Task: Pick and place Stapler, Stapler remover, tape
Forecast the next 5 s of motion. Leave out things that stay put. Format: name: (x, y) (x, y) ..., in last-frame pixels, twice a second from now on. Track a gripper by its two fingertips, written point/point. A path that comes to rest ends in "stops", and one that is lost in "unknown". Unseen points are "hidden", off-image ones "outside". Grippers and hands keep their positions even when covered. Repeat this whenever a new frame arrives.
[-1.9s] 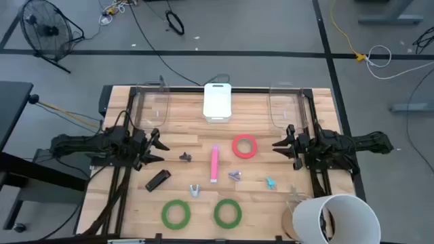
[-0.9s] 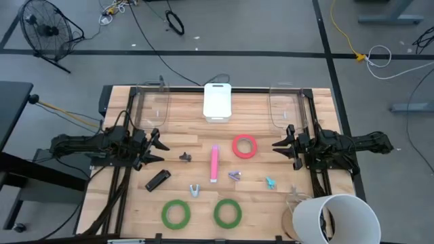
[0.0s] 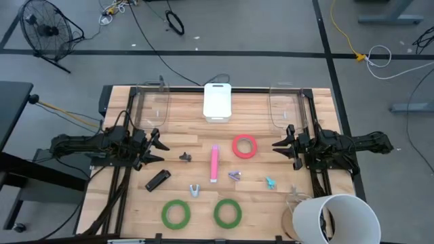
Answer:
red tape roll: (245, 146) (245, 146) (245, 146) (245, 146) (245, 146) (245, 146) (245, 147) (245, 148) (245, 148) (241, 144) (235, 138)
robot's left gripper: (169, 151)/(164, 160) (170, 147)/(165, 157) (170, 138)/(168, 147) (170, 134)/(169, 143) stops
robot's right gripper: (273, 150)/(272, 146) (273, 147)/(273, 143) (278, 144)/(277, 140) (285, 135)/(284, 131) (252, 138)/(253, 134) (243, 148)/(245, 139) (239, 156)/(240, 146) (236, 157)/(238, 147) (240, 159)/(241, 149) (242, 162)/(244, 152) (242, 161)/(244, 154)

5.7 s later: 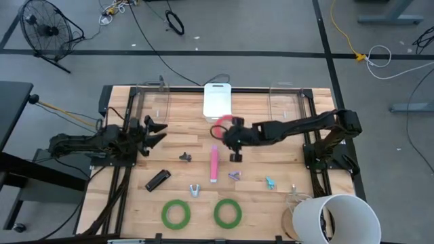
red tape roll: (226, 128) (208, 116) (198, 117) (199, 115) (201, 113) (196, 104) (165, 99) (147, 98) (146, 96) (150, 100) (154, 104)
robot's left gripper: (167, 125)/(166, 133) (167, 120)/(166, 126) (177, 118)/(177, 124) (190, 117)/(191, 124) (196, 113)/(198, 117) (190, 107)/(192, 111) (159, 102)/(162, 104) (144, 101)/(147, 102) (144, 98)/(147, 99) (148, 101)/(151, 101) (152, 106)/(155, 106)
robot's right gripper: (223, 141)/(224, 138) (203, 130)/(203, 127) (194, 130)/(194, 127) (196, 127)/(196, 124) (197, 127)/(197, 123) (201, 125)/(204, 115) (215, 128)/(219, 116) (212, 135)/(215, 124) stops

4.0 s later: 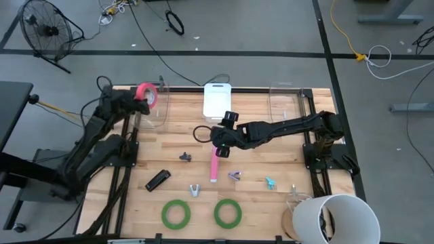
red tape roll: (146, 96) (150, 100) (154, 104) (154, 106) (154, 106) (155, 107) stops
robot's left gripper: (144, 98)/(147, 99) (148, 101)/(151, 101) (152, 106)/(155, 106) (147, 107)/(155, 107) (145, 105)/(153, 105) (141, 96)/(149, 97) (158, 121)/(161, 125) (162, 141)/(164, 147) (159, 168)/(162, 174) (153, 177)/(157, 184) (152, 178)/(156, 184)

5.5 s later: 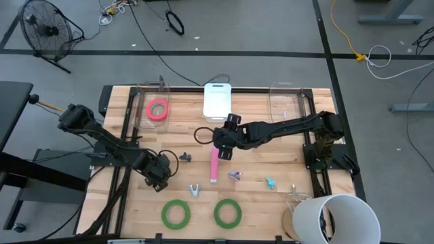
black stapler: (159, 178) (179, 163) (187, 155) (189, 153) (189, 152) (190, 150) (191, 148) (203, 131) (244, 107) (279, 105) (287, 108)
robot's left gripper: (159, 174)/(161, 178) (178, 160)/(180, 165) (185, 150)/(187, 156) (187, 149)/(188, 155) (187, 149)/(188, 155) (187, 149)/(189, 155) (187, 149)/(188, 154) (185, 143)/(189, 156) (181, 144)/(184, 156) stops
robot's right gripper: (219, 140)/(222, 129) (218, 144)/(221, 133) (199, 150)/(199, 138) (198, 157)/(197, 145) (195, 156)/(193, 144) (192, 154)/(191, 143) (192, 150)/(192, 148) (205, 137)/(205, 135) (247, 105)/(248, 104) (284, 107)/(285, 106) (296, 108)/(298, 107)

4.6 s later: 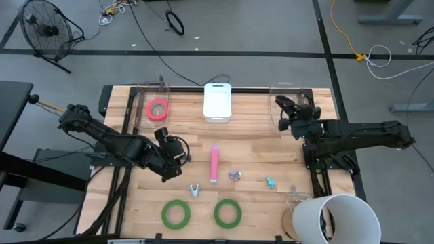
black stapler: (285, 105) (287, 109) (289, 113) (289, 116) stops
pink stapler: (214, 163) (214, 163) (214, 163) (214, 163) (214, 163) (214, 163) (214, 163) (214, 163) (214, 163) (218, 160) (225, 154)
robot's left gripper: (181, 143)/(185, 154) (182, 142)/(186, 154) (182, 141)/(186, 153) (182, 141)/(186, 153) (182, 141)/(186, 153) (189, 146)/(193, 157) (208, 154)/(203, 164) (214, 165)/(205, 169) (218, 166)/(209, 168) (221, 169)/(212, 169) (222, 163)/(217, 165)
robot's right gripper: (288, 108)/(289, 107) (298, 108)/(299, 108) (298, 109)/(300, 109) (292, 108)/(301, 107) (274, 106)/(281, 103) (261, 120)/(264, 114) (259, 124)/(262, 118) stops

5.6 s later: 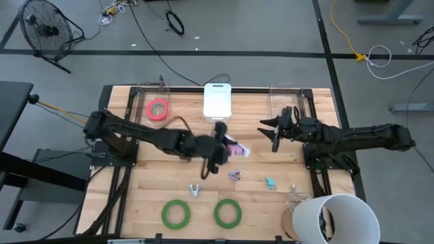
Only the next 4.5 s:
pink stapler: (233, 146) (232, 130) (237, 127) (240, 128) (240, 127) (249, 121) (273, 108) (291, 103) (288, 107) (289, 102)
robot's left gripper: (237, 141)/(235, 148) (232, 115)/(233, 121) (244, 125)/(244, 131) (245, 125)/(245, 132) (245, 126)/(245, 133) (237, 119)/(238, 133) (217, 115)/(219, 129) (214, 121)/(216, 135) (215, 124)/(216, 138) (215, 125)/(216, 139)
robot's right gripper: (257, 129)/(259, 122) (255, 132)/(256, 124) (240, 138)/(241, 126) (237, 137)/(239, 125) (238, 134)/(238, 127) (245, 129)/(246, 122) (269, 116)/(273, 111) (289, 106)/(294, 104) (281, 112)/(285, 110) (284, 107)/(288, 106)

